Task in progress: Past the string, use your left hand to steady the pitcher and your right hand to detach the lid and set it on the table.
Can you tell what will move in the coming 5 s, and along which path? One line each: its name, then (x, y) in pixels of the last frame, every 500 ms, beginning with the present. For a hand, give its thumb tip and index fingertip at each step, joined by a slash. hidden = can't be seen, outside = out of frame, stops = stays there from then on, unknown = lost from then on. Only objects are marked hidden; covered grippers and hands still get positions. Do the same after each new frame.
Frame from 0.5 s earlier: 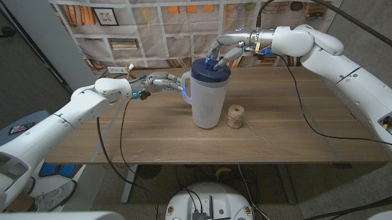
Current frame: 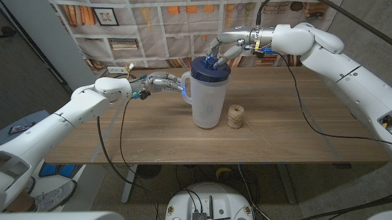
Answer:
dark blue lid: (211, 69) (210, 68) (210, 67) (209, 66) (209, 64) (208, 63) (210, 54) (216, 45) (223, 42) (229, 42) (233, 46)
left robot hand: (183, 89)/(183, 82) (183, 89)/(183, 82) (183, 89)/(183, 82) (183, 89)/(183, 82) (183, 90)/(183, 82) (183, 91)/(183, 83) (182, 92)/(183, 84) (182, 93)/(182, 85) (181, 95)/(181, 88) (180, 97)/(179, 91) (179, 97)/(178, 91)
right robot hand: (214, 67)/(207, 59) (214, 66)/(207, 57) (213, 64)/(207, 56) (213, 63)/(206, 54) (213, 61)/(206, 52) (213, 59)/(206, 49) (215, 50)/(209, 40) (220, 42)/(214, 32) (227, 38)/(221, 28) (233, 39)/(227, 29) (236, 43)/(232, 33)

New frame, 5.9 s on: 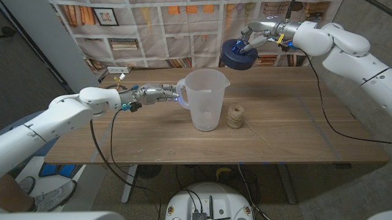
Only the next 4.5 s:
dark blue lid: (239, 54) (239, 62) (239, 68) (239, 75) (239, 80) (237, 86) (236, 91) (234, 94) (233, 98) (233, 98)
left robot hand: (179, 96)/(177, 88) (174, 91)/(177, 82) (170, 86)/(175, 77) (168, 79)/(171, 73) (165, 76)/(168, 70) (162, 75)/(165, 68) (159, 75)/(162, 69) stops
right robot hand: (242, 51)/(238, 42) (242, 59)/(238, 50) (241, 66)/(238, 57) (241, 72)/(238, 63) (240, 77)/(237, 69) (238, 83)/(235, 75) (237, 88)/(234, 80) (238, 91)/(233, 82) (237, 92)/(232, 84) (235, 95)/(230, 81)

